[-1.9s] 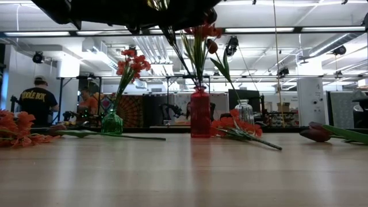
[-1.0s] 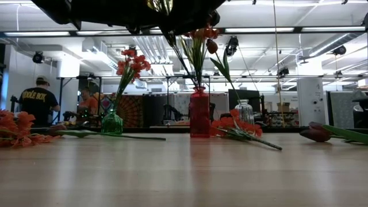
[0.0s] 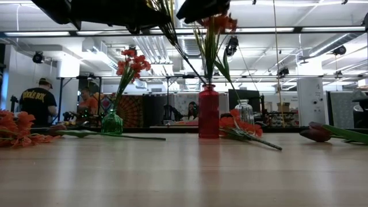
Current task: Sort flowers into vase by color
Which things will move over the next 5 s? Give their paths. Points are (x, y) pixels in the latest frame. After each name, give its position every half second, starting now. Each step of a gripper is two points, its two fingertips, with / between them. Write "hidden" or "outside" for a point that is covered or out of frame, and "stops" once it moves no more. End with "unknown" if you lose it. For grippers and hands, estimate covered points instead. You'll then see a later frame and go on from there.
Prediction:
red ribbed glass vase: (209, 112) (202, 112) (198, 112) (197, 112) (195, 112) (194, 112) stops
red blossom sprig: (212, 54) (206, 55) (202, 56) (199, 57) (196, 60) (196, 60) (196, 59) (196, 58) (196, 59) (195, 59) (192, 58)
robot's right gripper: (180, 16)/(186, 21) (173, 9)/(181, 13) (179, 32)/(187, 34) (175, 28)/(180, 30) (177, 15)/(181, 30) (180, 10)/(182, 28) outside/(188, 11) (187, 2)/(185, 23) outside/(190, 29) outside/(189, 27) outside/(182, 7)

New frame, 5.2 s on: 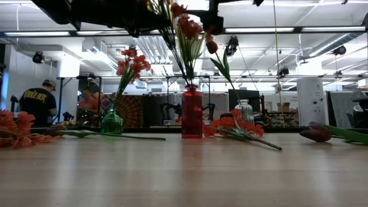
red blossom sprig: (168, 30) (167, 32) (166, 34) (165, 35) (165, 35) (165, 35) (165, 35) (165, 35) (164, 37) (167, 38) (168, 39)
robot's left gripper: (169, 23)/(169, 23) (168, 29)/(169, 27) (160, 36)/(160, 34) (136, 53)/(131, 47) (151, 16)/(147, 0) (190, 37)/(200, 34) (194, 48)/(207, 49) (189, 52)/(200, 54) (190, 52)/(200, 53) (195, 56)/(202, 57) (195, 57)/(196, 58)
robot's right gripper: outside/(183, 9) outside/(182, 15) outside/(182, 16) outside/(182, 16) outside/(181, 16) outside/(181, 16) outside/(181, 17) outside/(179, 13) stops

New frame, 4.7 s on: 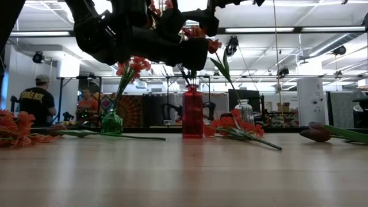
red blossom sprig: (168, 39) (168, 39) (163, 44) (161, 45) (161, 46) (163, 45) (163, 42) (162, 39) stops
robot's left gripper: (196, 57)/(200, 57) (195, 57)/(196, 57) (195, 57)/(195, 57) (194, 58)/(194, 58) (194, 59)/(194, 59) (194, 60)/(194, 60) (194, 56)/(199, 58) (194, 43)/(201, 45) (196, 39)/(204, 41) (198, 39)/(205, 41) (199, 42)/(203, 43)
robot's right gripper: outside/(180, 13) outside/(180, 11) outside/(191, 20) (216, 0)/(207, 35) outside/(213, 19) outside/(208, 15) outside/(197, 12) outside/(189, 16) outside/(184, 10) outside/(183, 9) outside/(182, 6)

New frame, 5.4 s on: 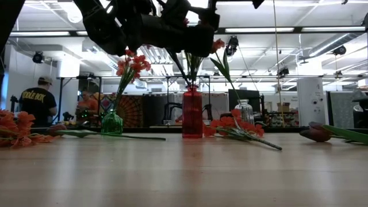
robot's left gripper: (201, 43)/(201, 43) (199, 45)/(199, 45) (198, 50)/(198, 50) (197, 50)/(197, 50) (198, 50)/(198, 50) (198, 46)/(204, 48) (197, 36)/(205, 39) (194, 21)/(201, 24) (165, 13)/(167, 13) (142, 16)/(143, 12) (150, 39)/(154, 35)
robot's right gripper: outside/(181, 3) outside outside/(186, 3) outside outside outside outside/(223, 1) outside outside/(221, 14) (220, 7)/(214, 25) (220, 4)/(215, 15)

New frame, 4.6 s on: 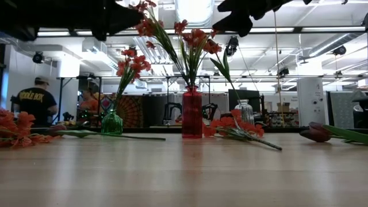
red blossom sprig: (162, 38) (162, 38) (162, 38) (162, 38) (162, 38) (166, 41) (169, 43) (169, 42) stops
robot's left gripper: (140, 21)/(142, 17) (155, 43)/(159, 39) (159, 47)/(163, 43) (162, 49)/(164, 43) (159, 54)/(163, 48) (170, 50)/(175, 42) (175, 57)/(181, 51) (176, 55)/(180, 50) (176, 56)/(180, 51) stops
robot's right gripper: (218, 8)/(214, 25) outside/(213, 9) outside outside outside outside (223, 22)/(221, 33) (207, 87)/(212, 90) (191, 108)/(200, 110) (190, 106)/(199, 108) (186, 103)/(195, 105)

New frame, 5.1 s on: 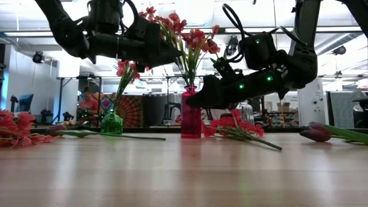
red blossom sprig: (167, 41) (167, 41) (167, 41) (167, 41) (167, 40) (168, 39) (169, 38) (171, 39) (175, 47) (177, 49) (177, 49)
robot's left gripper: (175, 59)/(180, 54) (175, 59)/(180, 55) (175, 60)/(180, 56) (175, 60)/(180, 56) (175, 58)/(180, 54) (178, 54)/(179, 53) (178, 56)/(179, 55) (180, 59)/(181, 59) (183, 68)/(184, 67) (184, 76)/(185, 75) (182, 79)/(185, 78)
robot's right gripper: (186, 103)/(195, 105) (183, 123)/(193, 122) stops

